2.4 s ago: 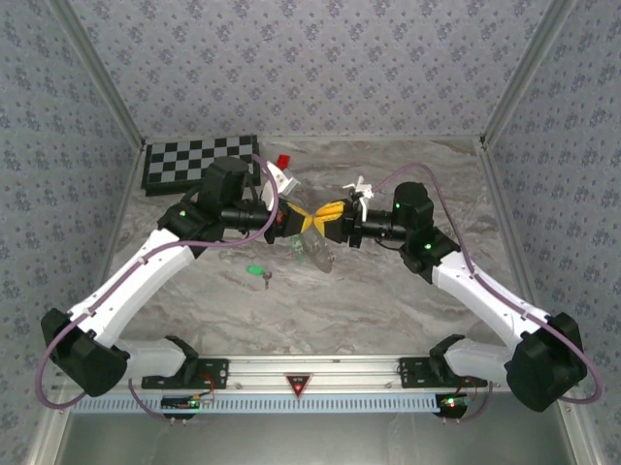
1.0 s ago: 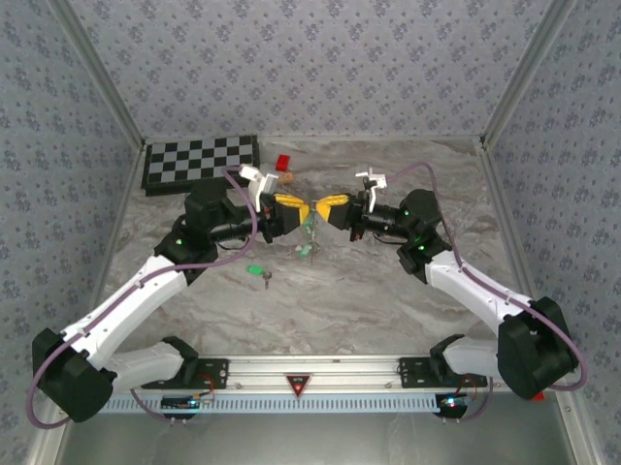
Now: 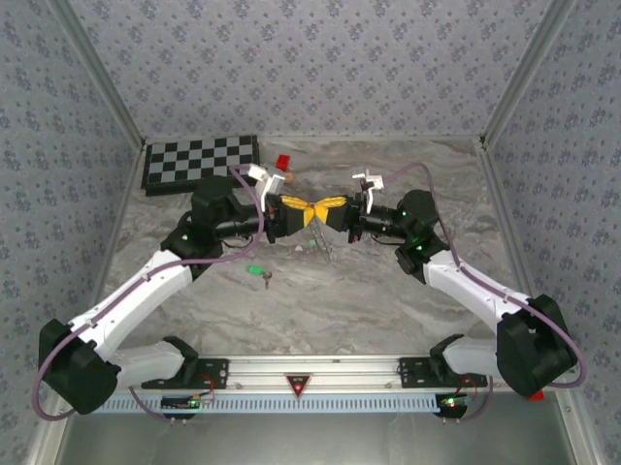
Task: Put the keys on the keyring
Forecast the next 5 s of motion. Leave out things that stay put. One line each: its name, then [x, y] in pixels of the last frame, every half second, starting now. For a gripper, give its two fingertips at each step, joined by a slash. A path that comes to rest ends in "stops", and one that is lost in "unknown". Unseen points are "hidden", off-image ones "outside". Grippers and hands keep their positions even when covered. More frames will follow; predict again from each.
large metal keyring: [319, 232] [316, 233] [314, 233] [321, 233] [321, 233] [294, 228] [263, 226] [241, 228] [218, 230] [213, 233] [231, 225]
key with green tag: [311, 216] [309, 217] [310, 219] [302, 228] [298, 232] [280, 229] [254, 230] [230, 237] [206, 243] hidden hidden
robot's left gripper: [309, 206]/[312, 210] [307, 204]/[311, 208] [310, 206]/[311, 207] [312, 209]/[312, 210] [309, 211]/[309, 211] [287, 205]/[288, 205] [235, 200]/[235, 200] [202, 206]/[202, 206] [192, 209]/[192, 209] [191, 210]/[192, 210] [205, 212]/[206, 212]
robot's right gripper: [316, 207]/[316, 207] [316, 207]/[316, 207] [316, 206]/[316, 206] [318, 208]/[320, 203] [339, 206]/[344, 199] [332, 214]/[340, 209] [288, 245]/[296, 241] [260, 269]/[268, 260] [261, 277]/[267, 267] [264, 270]/[264, 270] [291, 260]/[291, 260]

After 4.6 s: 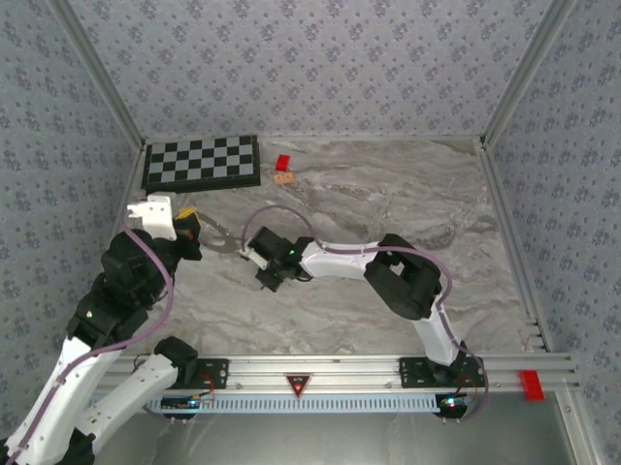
large metal keyring: [213, 233] [236, 223] [270, 232] [291, 243] [312, 255] [315, 260] [316, 264] stops
key with green tag: hidden hidden [245, 241] [271, 248] [296, 255] [300, 256] [304, 258] [304, 259] [298, 259] [297, 261] [303, 259]
key with green tag: hidden hidden [324, 235] [326, 236] [327, 237] [322, 243] stops
robot's left gripper: [192, 210]/[192, 210] [211, 212]/[212, 212] [246, 215]/[247, 215] [271, 222]/[272, 223] [300, 229]/[301, 230] [304, 237]/[304, 238] stops
robot's right gripper: [268, 272]/[268, 272] [300, 255]/[300, 255] [328, 225]/[328, 225] [333, 227]/[333, 227] [330, 228]/[330, 228] [325, 235]/[325, 235] stops

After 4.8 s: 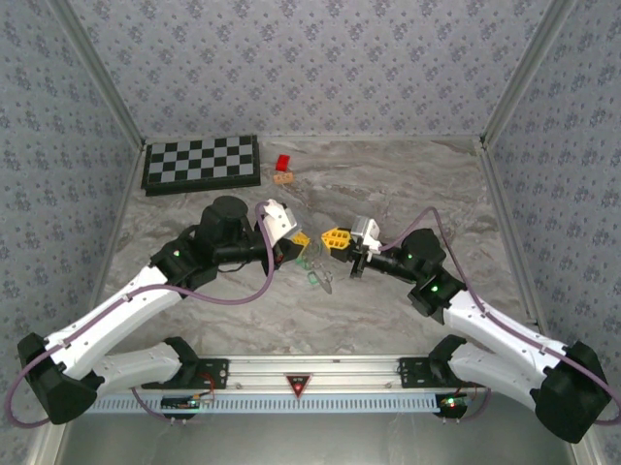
robot's right gripper: [323, 237]/[323, 237] [319, 238]/[319, 238] [318, 239]/[318, 239] [318, 239]/[318, 239] [317, 239]/[318, 239] [318, 238]/[318, 238] [315, 247]/[315, 247] stops

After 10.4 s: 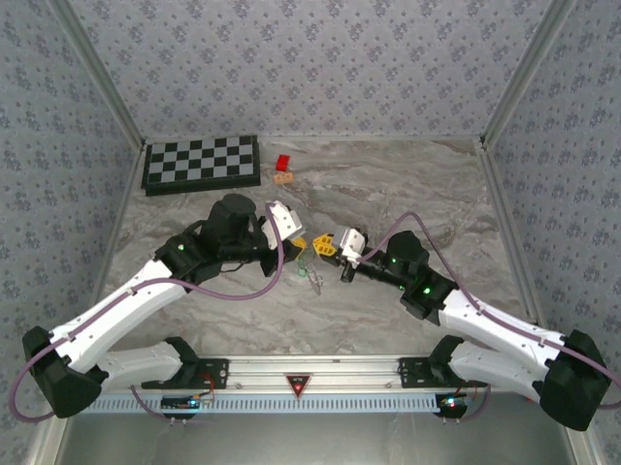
large metal keyring: [310, 269] [310, 269] [310, 269] [311, 266] [312, 261] [318, 255] [329, 249] [328, 248] [326, 249] [322, 249] [326, 251]
key with green tag: [301, 263] [300, 263] [300, 263] [301, 259] [303, 251] [307, 252] [316, 246] [317, 244] [314, 244] [317, 241] [323, 240]
key with green tag: [312, 254] [312, 254] [311, 255] [311, 252] [312, 246] [315, 242] [322, 241] [322, 239] [320, 239] [322, 239] [327, 240]
robot's left gripper: [303, 244]/[303, 245] [303, 244]/[304, 244] [303, 244]/[303, 245] [303, 244]/[303, 244] [304, 236]/[304, 237] [310, 229]/[311, 230] [321, 224]/[321, 225] [322, 222]/[322, 222] [320, 220]/[320, 221] [319, 221]/[320, 221] [313, 218]/[316, 223]
robot's right gripper: [315, 243]/[315, 243] [314, 244]/[314, 244] [313, 245]/[313, 245] [311, 248]/[311, 248] [316, 255]/[318, 249] [339, 234]/[344, 227] [337, 231]/[341, 224] [327, 225]/[331, 219] [325, 223]/[326, 221] [324, 224]/[324, 224] [331, 226]/[331, 226]

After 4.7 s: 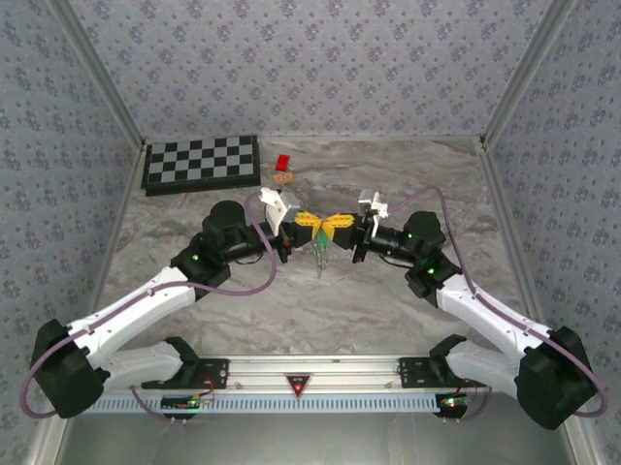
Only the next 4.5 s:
large metal keyring: [319, 249] [331, 253] [328, 261] [326, 266] [324, 266] [324, 266] [324, 266] [325, 266] [327, 258] [321, 251]
key with green tag: [319, 239] [326, 241] [320, 253] [318, 260] [318, 259] [317, 259] [316, 259] [315, 260] [310, 255] [317, 249]
key with green tag: [323, 238] [330, 241] [326, 250] [324, 256] [322, 256] [321, 256] [320, 256] [319, 257] [315, 251] [320, 244]
robot's left gripper: [319, 221]/[319, 221] [309, 220]/[312, 225] [309, 229]/[312, 234] [314, 237]/[318, 244] [316, 239]/[320, 245] [319, 241]/[322, 247] [319, 242]/[322, 247] [321, 245]/[321, 245] [319, 237]/[319, 237] [319, 223]/[319, 223]
robot's right gripper: [325, 224]/[325, 224] [331, 229]/[331, 229] [326, 245]/[326, 245] [325, 247]/[325, 247] [325, 247]/[325, 247] [325, 247]/[325, 247] [326, 246]/[326, 246] [325, 247]/[328, 242] [334, 235]/[339, 227] [324, 241]/[331, 230]

